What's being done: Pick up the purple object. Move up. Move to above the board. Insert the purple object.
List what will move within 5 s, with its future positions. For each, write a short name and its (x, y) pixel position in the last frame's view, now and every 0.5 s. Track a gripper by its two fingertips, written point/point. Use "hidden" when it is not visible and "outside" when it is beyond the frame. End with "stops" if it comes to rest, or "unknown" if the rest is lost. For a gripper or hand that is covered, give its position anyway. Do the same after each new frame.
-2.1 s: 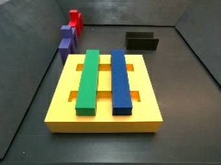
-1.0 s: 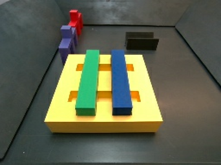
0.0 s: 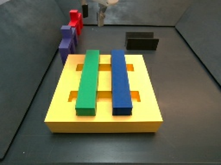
purple three-legged block: (68, 44) (68, 44) (68, 44) (68, 44) (68, 44) (68, 44) (68, 44) (68, 43) (69, 44) (67, 39) (62, 23)
robot gripper: (85, 17)/(100, 26) (83, 14)/(90, 25) (75, 14)/(78, 25) (66, 21)/(62, 33) (67, 24)/(63, 36) (68, 27)/(63, 39) (68, 29)/(64, 38) (67, 30)/(65, 36) (67, 31)/(65, 37) (65, 26)/(63, 31) (62, 17)/(60, 23)

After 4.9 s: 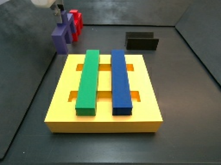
purple three-legged block: (64, 32) (55, 5) (53, 1) hidden hidden hidden hidden (106, 14) (105, 39) (103, 64) (102, 68)
robot gripper: (62, 17)/(60, 23) outside outside outside outside outside outside outside (91, 25)/(118, 25) (90, 56)/(115, 57) (90, 61)/(114, 62)

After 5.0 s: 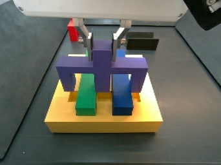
purple three-legged block: (102, 68) (100, 70) (101, 71) (101, 70) (101, 74) (101, 77) (102, 79) (103, 80) stops
robot gripper: (90, 61)/(114, 62) (88, 63)/(112, 63) (89, 63)/(113, 64) (89, 63)/(113, 63) (90, 66)/(113, 67) (90, 70)/(113, 70) (91, 72)/(113, 73) (92, 73)/(114, 74) stops

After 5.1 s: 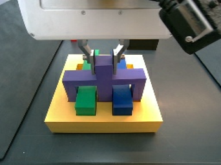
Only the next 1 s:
purple three-legged block: (104, 81) (102, 84) (103, 90)
robot gripper: (93, 74)/(115, 74) (91, 77)/(112, 77) (93, 84)/(113, 85)

